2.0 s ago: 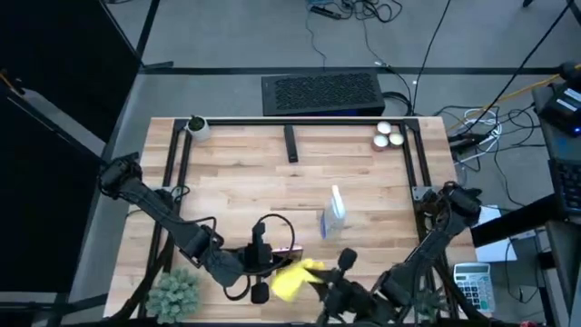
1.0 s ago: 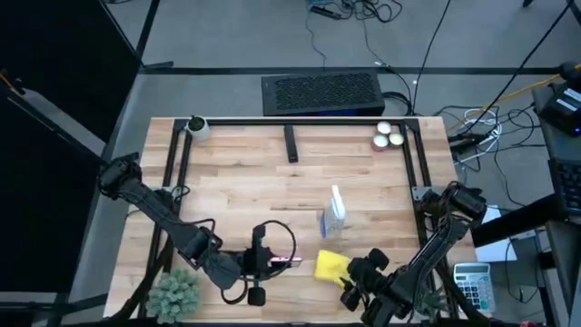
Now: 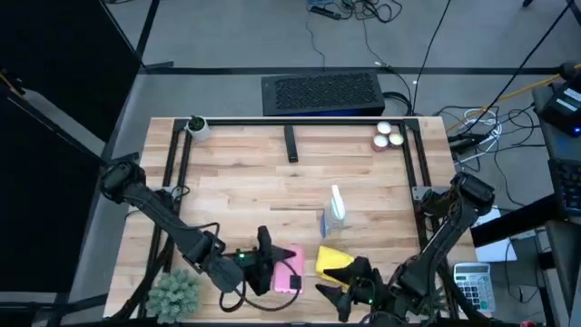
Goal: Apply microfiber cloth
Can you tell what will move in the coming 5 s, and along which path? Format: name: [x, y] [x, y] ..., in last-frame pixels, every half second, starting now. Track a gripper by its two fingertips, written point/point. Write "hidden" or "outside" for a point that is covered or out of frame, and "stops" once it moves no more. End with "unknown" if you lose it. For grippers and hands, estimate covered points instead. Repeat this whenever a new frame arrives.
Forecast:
pink phone: [289, 270] [293, 272] [294, 274] [295, 277] [301, 277] [322, 260] [327, 247] [310, 245] [293, 243] [287, 238] [288, 233]
left gripper: [297, 253]/[293, 261] [302, 255]/[298, 262] [303, 258]/[299, 264] [299, 260]/[296, 266] [284, 254]/[285, 260] [280, 247]/[282, 260] [293, 244]/[293, 261] [301, 242]/[300, 258] [300, 240]/[299, 253] [295, 238]/[295, 245] [296, 233]/[296, 238]
right gripper: [323, 272]/[315, 286] [312, 271]/[301, 286] [303, 274]/[293, 284] [299, 278]/[291, 282] [305, 278]/[299, 282] [322, 263]/[318, 266] [327, 249]/[323, 253] [311, 247]/[308, 252] [297, 244]/[295, 251] [313, 239]/[310, 255] [335, 241]/[332, 259]

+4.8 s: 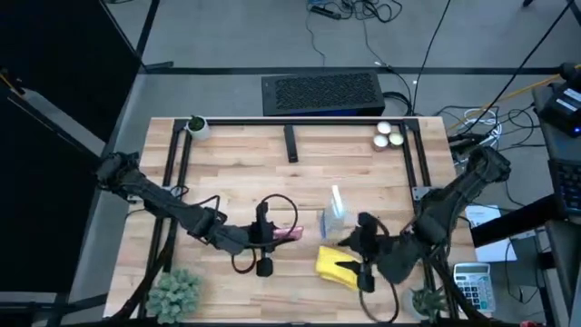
pink phone: [286, 234] [291, 232] [296, 229] [292, 228] [294, 213] [290, 235] [285, 245] [281, 253] [281, 252] [282, 248] [282, 247]
clear spray bottle: [333, 215] [326, 215] [320, 215] [317, 214] [317, 214] [311, 235] [309, 243] [308, 249] stops
left gripper: [294, 233]/[294, 239] [298, 232]/[298, 237] [302, 230]/[302, 236] [296, 228]/[295, 233] [299, 213]/[298, 219] [294, 236]/[293, 242] [289, 245]/[288, 251] [284, 252]/[283, 258] [284, 251]/[283, 256] stops
right gripper: [337, 244]/[334, 263] [333, 235]/[330, 252] [329, 226]/[326, 241] [336, 228]/[334, 239] [329, 221]/[328, 233] [329, 219]/[327, 233] [326, 237]/[325, 251] [324, 251]/[323, 265] [323, 248]/[321, 266] stops

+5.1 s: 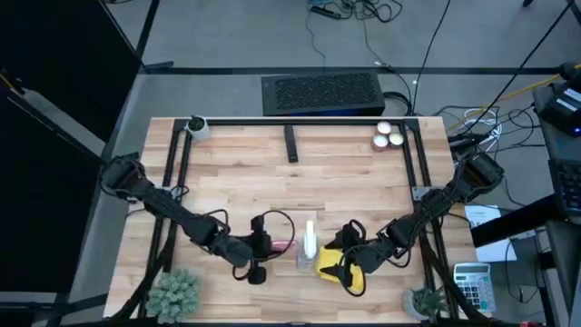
pink phone: [282, 246] [276, 241] [266, 223] [267, 220] [272, 218] [275, 213] [283, 212] [291, 210] [298, 211] [300, 221] [299, 222]
left gripper: [284, 247]/[283, 253] [283, 243]/[283, 248] [278, 225]/[278, 231] [279, 223]/[279, 228] [285, 220]/[285, 225] [289, 215]/[289, 221] [296, 215]/[296, 220] [304, 214]/[304, 219] [310, 216]/[310, 222] [308, 227]/[307, 233] [308, 228]/[307, 234]
right gripper: [323, 247]/[320, 270] [331, 233]/[332, 259] [334, 217]/[330, 243] [330, 221]/[326, 248] [320, 229]/[317, 259] [313, 223]/[314, 255] stops

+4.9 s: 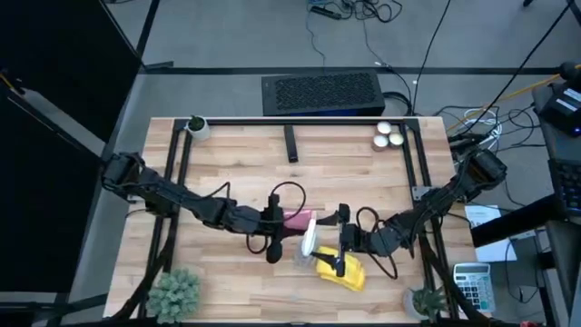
pink phone: [300, 221] [297, 227] [295, 230] [292, 234] [291, 235] [289, 231] [289, 228] [290, 228] [293, 225] [296, 223] [296, 220]
left gripper: [309, 227]/[308, 233] [306, 233]/[305, 238] [304, 236]/[303, 241] [301, 240]/[300, 246] [299, 242]/[298, 248] [299, 237]/[298, 243] [301, 233]/[300, 239] [303, 233]/[302, 239] [305, 231]/[304, 237] [306, 228]/[305, 234] [306, 226]/[305, 233]
right gripper: [313, 223]/[310, 253] [325, 233]/[321, 263] [324, 226]/[318, 254] [325, 222]/[318, 249] [329, 224]/[325, 252] [325, 227]/[321, 257] [316, 227]/[314, 258] [311, 224]/[311, 257] stops

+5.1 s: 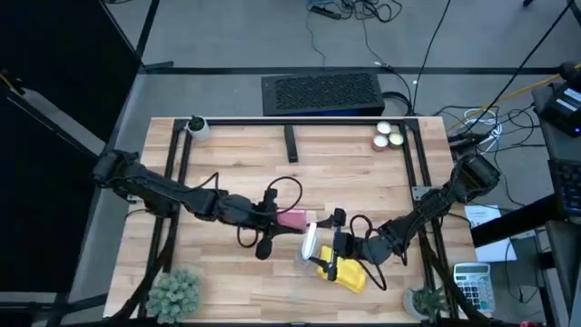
pink phone: [293, 220] [287, 206] [301, 214] [304, 215] [304, 215] [301, 217] [297, 219] [294, 226] [292, 229] [292, 233] [291, 235]
left gripper: [305, 226]/[303, 233] [302, 209]/[302, 214] [314, 220]/[314, 225] [318, 222]/[317, 228] [319, 223]/[318, 228] [314, 223]/[313, 229] [308, 224]/[306, 230] [303, 232]/[301, 237] [302, 234]/[300, 240] [302, 238]/[300, 243] [302, 241]/[300, 246]
right gripper: [312, 225]/[308, 258] [306, 229]/[308, 263] [304, 233]/[307, 266] [303, 243]/[308, 267] [303, 243]/[304, 264] [310, 241]/[310, 262] [319, 239]/[319, 261] [326, 239]/[324, 261] [324, 228]/[322, 249] [321, 214]/[318, 235] [329, 219]/[328, 241]

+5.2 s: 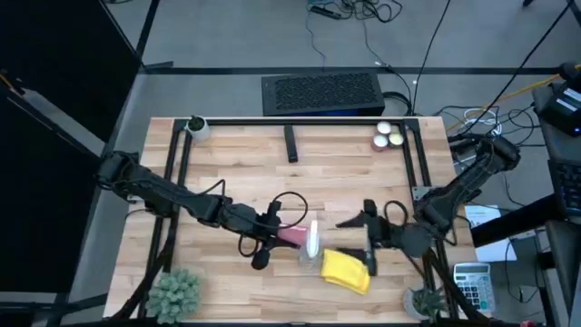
pink phone: [291, 236] [279, 219] [271, 211] [273, 211] [280, 212] [290, 211] [307, 209] [313, 210] stops
left gripper: [301, 242]/[300, 247] [291, 223]/[290, 229] [284, 215]/[283, 220] [286, 215]/[285, 220] [293, 215]/[292, 221] [304, 216]/[304, 222] [320, 215]/[319, 220] [326, 216]/[325, 222] [327, 217]/[326, 223] [325, 218]/[324, 223] [321, 218]/[320, 223]
right gripper: [335, 226]/[336, 249] [334, 247]/[334, 269] [328, 241]/[328, 266] [328, 238]/[326, 265] [325, 232]/[322, 261] [318, 226]/[315, 256] [315, 227]/[311, 257] [316, 226]/[314, 255] [315, 224]/[314, 251] [314, 228]/[313, 251] [314, 232]/[310, 253]

